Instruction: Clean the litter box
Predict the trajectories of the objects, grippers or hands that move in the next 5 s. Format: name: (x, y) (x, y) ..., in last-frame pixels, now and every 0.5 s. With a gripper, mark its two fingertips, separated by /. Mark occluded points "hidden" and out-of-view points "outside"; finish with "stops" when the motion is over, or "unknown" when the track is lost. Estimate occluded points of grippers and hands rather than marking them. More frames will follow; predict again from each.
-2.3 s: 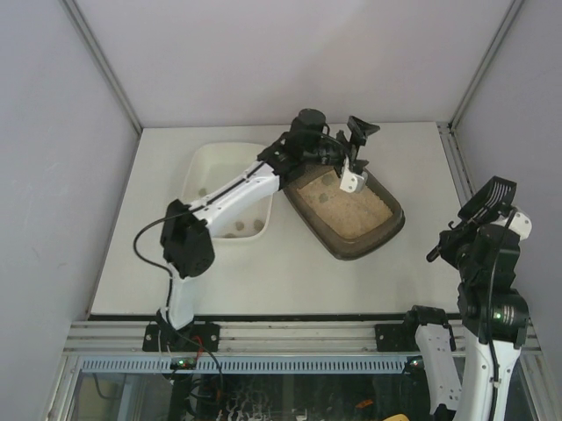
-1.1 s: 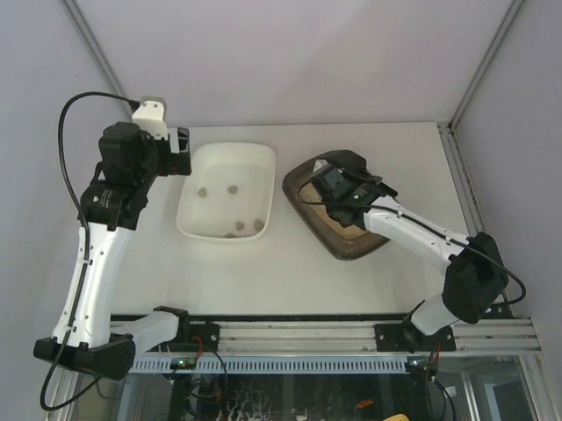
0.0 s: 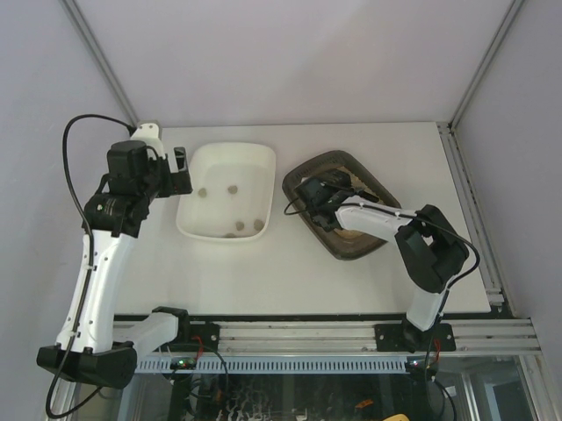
robot's left gripper: (151, 178)/(187, 175) (151, 178)/(187, 175) (153, 177)/(189, 174) (155, 178)/(190, 175) (156, 177)/(191, 174) (158, 179)/(193, 176) (160, 178)/(195, 176) (162, 178)/(196, 176) (163, 178)/(197, 176) stops
robot's right gripper: (363, 191)/(363, 189) (363, 191)/(363, 190) (366, 200)/(367, 199) (369, 197)/(369, 196) (366, 195)/(366, 193) (356, 204)/(357, 202) (359, 210)/(360, 209) (358, 209)/(359, 208) (354, 211)/(355, 210) (344, 213)/(345, 212) (345, 213)/(346, 213)

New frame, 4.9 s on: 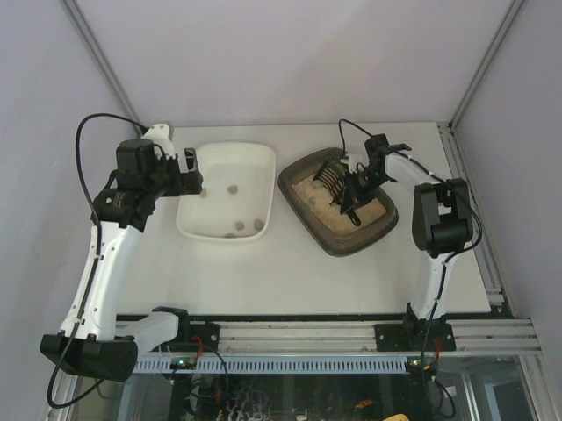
black slotted litter scoop: (336, 189) (344, 190) (343, 193) (346, 192) (349, 191) (352, 193) (355, 197) (359, 199) (360, 199) (360, 197) (350, 193)
grey-green litter clump: (316, 184) (327, 183) (328, 182) (332, 184) (337, 185) (341, 189) (344, 193) (350, 195) (350, 195) (349, 192) (341, 187)
robot's left gripper: (167, 178)/(200, 177) (171, 182)/(204, 181) (177, 187)/(209, 187) (172, 192)/(204, 192) (158, 208)/(192, 209) (155, 214)/(190, 214) (156, 216)/(191, 216) (162, 217)/(196, 219) (167, 218)/(200, 222) stops

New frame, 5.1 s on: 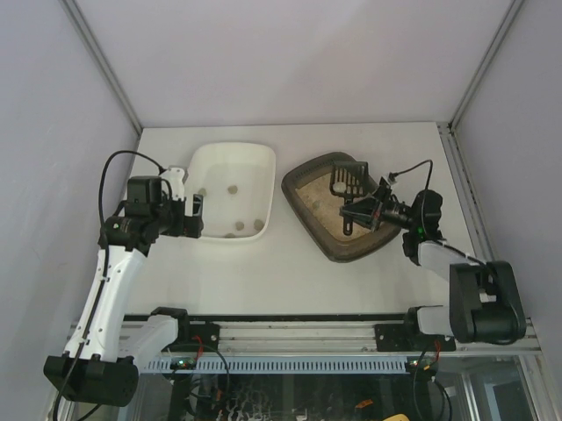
black slotted litter scoop: (349, 192) (301, 171) (239, 177) (236, 197) (304, 162) (368, 182) (384, 193) (396, 206) (372, 211) (366, 203) (352, 206)
brown litter box: (342, 206) (342, 206) (342, 206) (342, 206) (342, 206) (342, 206) (342, 206) (342, 206) (342, 203) (342, 214) (340, 220)
grey-green litter clump: (340, 187) (291, 173) (235, 175) hidden (240, 215) stops
grey-green litter clump: (316, 204) (316, 204) (316, 204) (316, 204) (316, 204) (316, 204) (316, 204) (317, 203) (322, 194) (321, 203) (320, 208)
robot's left gripper: (169, 220)/(201, 225) (157, 219)/(189, 219) (145, 219)/(175, 215) (137, 220)/(169, 215) (190, 203)/(220, 202) (285, 195)/(311, 184) (296, 215)/(320, 202) (300, 220)/(313, 215) (301, 203)/(314, 201) (299, 211)/(311, 211) (293, 215)/(312, 216)
robot's right gripper: (340, 209)/(340, 210) (296, 198)/(297, 199) (248, 203)/(249, 202) (258, 211)/(259, 210) (311, 186)/(313, 185) (359, 215)/(361, 215) (376, 220)/(378, 220) (380, 230)/(382, 230) (362, 236)/(363, 237) (357, 228)/(358, 229) (349, 230)/(350, 231)

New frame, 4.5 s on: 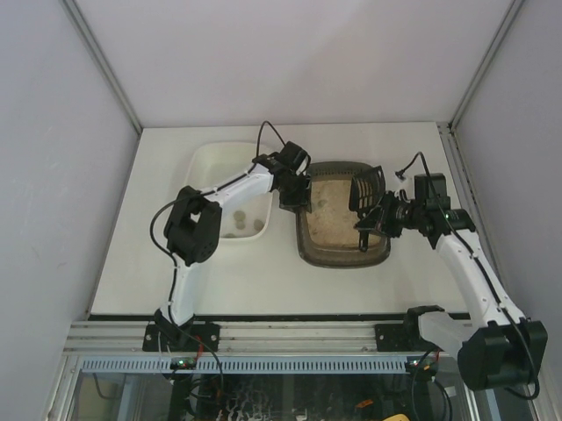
black slotted litter scoop: (366, 203) (352, 206) (343, 209) (342, 210) (334, 210) (328, 212) (332, 213) (341, 213) (344, 213) stops
grey-green litter clump: (321, 203) (320, 208) (320, 209) (320, 209) (318, 209) (316, 210) (320, 212) (332, 206) (335, 203) (336, 205) (335, 207)
robot's left gripper: (298, 212)/(311, 211) (293, 215)/(312, 216) (294, 196)/(320, 197) (285, 182)/(310, 180) (252, 174)/(276, 169) (215, 177)/(239, 169) (197, 191)/(221, 182) (186, 193)/(212, 189) (178, 213)/(206, 209) (174, 217)/(202, 213) (170, 217)/(199, 212)
robot's right gripper: (357, 228)/(358, 228) (349, 230)/(350, 231) (340, 234)/(342, 235) (344, 234)/(345, 235) (332, 233)/(334, 233) (321, 234)/(322, 235) (327, 235)/(328, 236) (334, 236)/(335, 237) (331, 232)/(331, 233) (333, 231)/(333, 231) (336, 229)/(336, 229)

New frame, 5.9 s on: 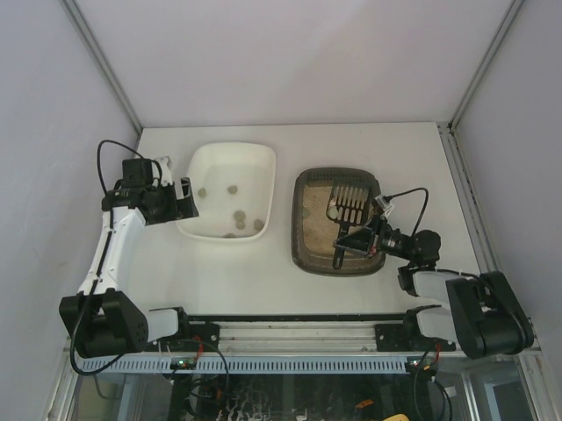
black slotted litter scoop: (346, 219) (351, 215) (352, 217) (359, 210) (354, 213) (342, 203) (320, 189) (274, 174) (250, 189) (273, 193) (312, 178)
grey-green litter clump: (333, 212) (339, 209) (340, 210) (350, 194) (345, 196) (333, 189) (309, 180) (268, 173) hidden hidden (237, 196)
robot's left gripper: (167, 219)/(197, 213) (163, 224)/(191, 215) (163, 225)/(191, 214) (162, 222)/(189, 212) (164, 222)/(191, 211) (165, 223)/(192, 213) (170, 225)/(196, 216) (160, 224)/(187, 214) (163, 225)/(187, 214) (165, 224)/(188, 212) (194, 180)/(223, 173)
robot's right gripper: (334, 240)/(334, 241) (338, 234)/(338, 234) (336, 235)/(336, 236) (342, 229)/(342, 230) (342, 231)/(342, 232) (339, 232)/(339, 232) (321, 224)/(321, 225) (260, 193)/(262, 193) (258, 210)/(260, 209) (267, 208)/(269, 207) (312, 211)/(314, 211)

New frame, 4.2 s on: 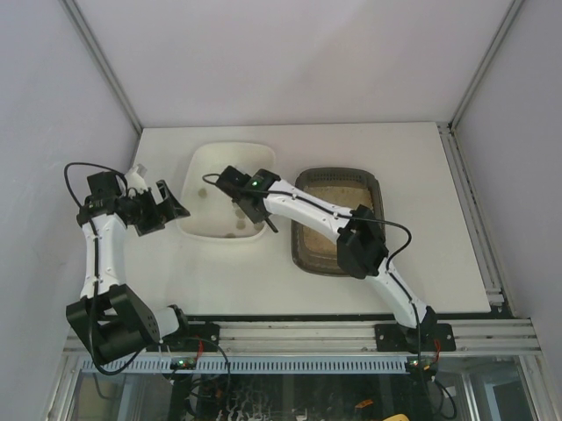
black slotted litter scoop: (250, 203) (289, 187) (322, 192) (334, 214) (328, 212) (322, 213) (318, 213) (315, 213) (320, 214) (327, 215) (334, 216)
grey-green litter clump: hidden hidden (305, 211) (305, 211) (305, 211) (305, 211) (304, 211) (302, 211) (309, 209) (317, 205) (326, 202)
robot's left gripper: (165, 225)/(188, 213) (159, 219)/(183, 205) (222, 168)/(250, 161) (261, 190)/(285, 175) (271, 192)/(292, 175) (279, 199)/(301, 183) (289, 205)/(310, 189) (290, 213)/(311, 197) (290, 214)/(311, 197) (288, 213)/(310, 198) (256, 183)/(283, 182)
robot's right gripper: (267, 215)/(268, 214) (268, 191)/(270, 190) (332, 232)/(333, 232) (332, 239)/(333, 240) (326, 234)/(327, 235) (317, 233)/(319, 234) (312, 233)/(313, 234) (308, 234)/(309, 235) (315, 238)/(316, 239) (320, 238)/(321, 239) (325, 236)/(325, 237)

